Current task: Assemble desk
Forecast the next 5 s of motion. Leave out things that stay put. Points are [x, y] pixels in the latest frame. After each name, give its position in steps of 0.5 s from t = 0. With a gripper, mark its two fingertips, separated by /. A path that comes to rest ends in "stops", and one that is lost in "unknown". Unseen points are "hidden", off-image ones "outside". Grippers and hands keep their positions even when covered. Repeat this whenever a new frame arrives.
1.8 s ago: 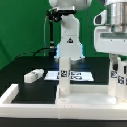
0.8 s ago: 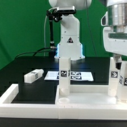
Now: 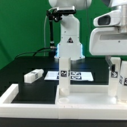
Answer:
white desk leg: [124, 81] [122, 81] [120, 81] [123, 82] [125, 82] [125, 82] [125, 82] [125, 82] [123, 82] stops
gripper: [116, 71]/outside [112, 73]/outside [116, 73]/[126, 74] [121, 73]/[125, 75] [126, 73]/outside [123, 72]/outside [116, 74]/outside [119, 74]/outside [122, 74]/outside [124, 75]/[126, 77] [123, 74]/outside

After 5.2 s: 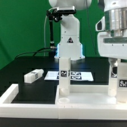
gripper: [119, 74]/outside [113, 74]/outside [112, 75]/outside [118, 75]/outside [123, 74]/[126, 76] [125, 74]/[126, 77] [118, 75]/outside [110, 75]/outside [115, 75]/outside [117, 75]/[124, 77] [119, 75]/[119, 77]

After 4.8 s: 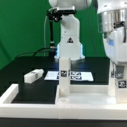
gripper: [117, 76]/[120, 78] [118, 75]/[120, 77] [114, 74]/outside [110, 75]/outside [113, 76]/outside [116, 76]/[126, 77] [119, 75]/[122, 77] [122, 75]/[124, 77] [119, 74]/outside [109, 76]/outside [114, 76]/outside

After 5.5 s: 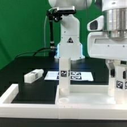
gripper: [116, 76]/[125, 78] [118, 75]/[121, 78] [118, 75]/[118, 77] [117, 75]/[116, 78] [116, 57]/[115, 60] [114, 55]/[114, 57] [102, 51]/[104, 51] [78, 40]/[89, 36] [71, 41]/[89, 37] [34, 46]/[54, 43] [32, 45]/[52, 42]

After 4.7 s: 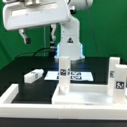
white desk leg: [34, 76] [34, 76] [34, 76] [34, 76] [34, 76] [34, 76] [34, 76] [35, 76] [36, 68] [35, 60] [30, 59]
gripper: [30, 44]/[50, 41] [29, 51]/[49, 48] [17, 58]/[33, 55] [17, 63]/[32, 61] [17, 67]/[31, 66] [21, 74]/[34, 75] [25, 77]/[36, 78] [27, 77]/[33, 78] [27, 77]/[33, 78] [25, 59]/[31, 59] [23, 56]/[31, 56]

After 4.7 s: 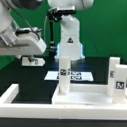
white desk leg: [33, 62] [28, 57] [28, 54] [46, 57] [51, 60] [61, 71] [65, 76] [68, 72] [68, 67] [64, 72] [62, 75]
gripper: [24, 60]/[30, 60] [20, 44]/[29, 43] [15, 44]/[24, 44] [39, 39]/[49, 38] [43, 41]/[54, 40] [56, 54]/[66, 54] [59, 60]/[69, 61] [64, 58]/[75, 58] [62, 50]/[73, 51] [61, 57]/[71, 57] [57, 59]/[67, 60]

